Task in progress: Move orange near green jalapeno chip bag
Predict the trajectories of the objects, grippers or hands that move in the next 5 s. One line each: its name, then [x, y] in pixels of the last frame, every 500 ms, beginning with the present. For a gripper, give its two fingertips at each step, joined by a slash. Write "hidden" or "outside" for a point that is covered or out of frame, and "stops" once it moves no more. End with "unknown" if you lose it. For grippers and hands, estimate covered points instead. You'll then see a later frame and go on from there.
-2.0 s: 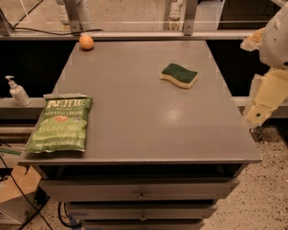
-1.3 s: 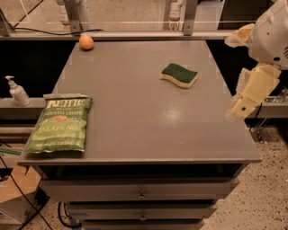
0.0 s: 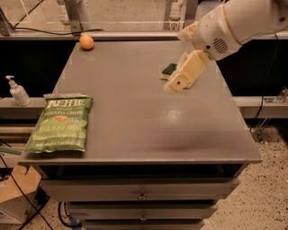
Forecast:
robot gripper: [167, 90]/[179, 36] [152, 83]/[169, 35] [137, 77]/[158, 35] [124, 72]/[148, 34] [112, 70]/[138, 35] [100, 68]/[128, 37] [93, 64]/[121, 38] [87, 61]/[114, 37] [80, 57]/[108, 37] [78, 57]/[106, 38] [76, 58]/[104, 38]

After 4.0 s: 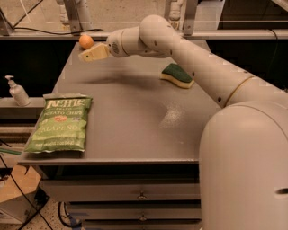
robot gripper: [80, 57]/[108, 37] [78, 57]/[106, 38] [76, 58]/[104, 38] [73, 58]/[102, 39] [70, 57]/[98, 38] [67, 57]/[96, 38] [65, 57]/[93, 38] [66, 55]/[94, 38] stops

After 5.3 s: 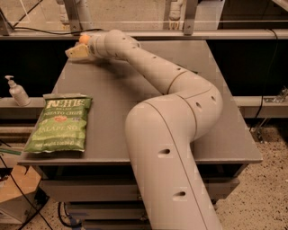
orange: [86, 42] [85, 42] [84, 43] [83, 42] [84, 38] [86, 37] [93, 40] [90, 45] [89, 57] [88, 70] [88, 86]
robot gripper: [67, 53]/[94, 38] [70, 49]/[92, 39] [75, 47]/[90, 39] [77, 46]/[89, 38] [78, 43]/[90, 35] [81, 43]/[93, 34] [88, 45]/[99, 35] [86, 51]/[96, 41] [85, 63]/[95, 52] [84, 77]/[93, 65] [84, 93]/[92, 80]

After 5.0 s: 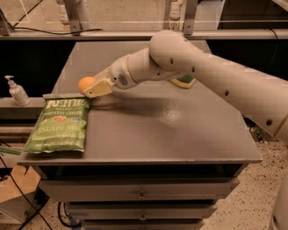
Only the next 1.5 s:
orange: [88, 86] [89, 93] stops
green jalapeno chip bag: [61, 124] [54, 127] [49, 129] [44, 131]
robot gripper: [84, 93]/[92, 80] [86, 99]/[94, 87] [86, 105]/[99, 84] [85, 111]/[104, 80]

